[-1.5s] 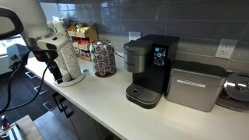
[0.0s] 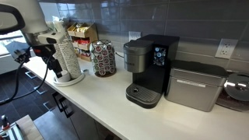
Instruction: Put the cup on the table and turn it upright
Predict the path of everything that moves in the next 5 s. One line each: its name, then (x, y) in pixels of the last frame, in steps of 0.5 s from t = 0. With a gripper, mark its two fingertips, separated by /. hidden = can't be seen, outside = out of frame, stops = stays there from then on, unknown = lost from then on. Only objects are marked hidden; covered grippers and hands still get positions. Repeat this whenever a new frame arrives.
gripper: (61, 78)/(53, 71) (58, 67)/(48, 63) (58, 67)/(48, 63) (57, 50)/(45, 49) (54, 33)/(40, 34) (58, 28)/(45, 28) (59, 26)/(46, 27) (61, 21)/(48, 22) (63, 22)/(50, 22) (64, 23)/(53, 23) (63, 24)/(55, 24)

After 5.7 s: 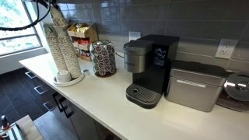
patterned paper cup: (58, 17) (56, 3) (59, 12) (62, 23) (65, 30) (69, 31) (76, 39) (79, 45) (81, 52) (85, 67) (88, 84)
gripper: (58, 8)/(50, 8) outside outside (61, 9)/(54, 14) (65, 19)/(58, 23) (68, 17)/(61, 24) (75, 30)/(68, 38) (79, 40)/(72, 47) (79, 39)/(71, 47) (85, 58)/(77, 64) (89, 75)/(80, 79)

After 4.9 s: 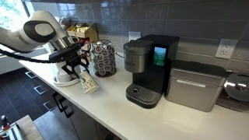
patterned paper cup: (88, 82) (88, 87) (88, 93) (90, 93) (89, 93) (89, 93) (89, 93) (89, 93) (89, 93) (89, 91) (90, 85)
gripper: (89, 72)/(80, 77) (89, 78)/(80, 83) (90, 77)/(77, 83) (91, 79)/(78, 85) (96, 76)/(83, 82) (97, 84)/(83, 85) (95, 88)/(82, 85) (93, 91)/(80, 86) (91, 92)/(79, 86) (88, 90)/(82, 87) (85, 83)/(84, 82)

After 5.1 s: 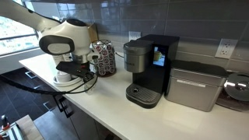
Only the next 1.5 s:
patterned paper cup: (90, 84) (92, 84) (94, 87) (94, 87)
gripper: (85, 82)/(84, 82) (88, 81)/(86, 81) (91, 81)/(86, 82) (94, 72)/(82, 74)

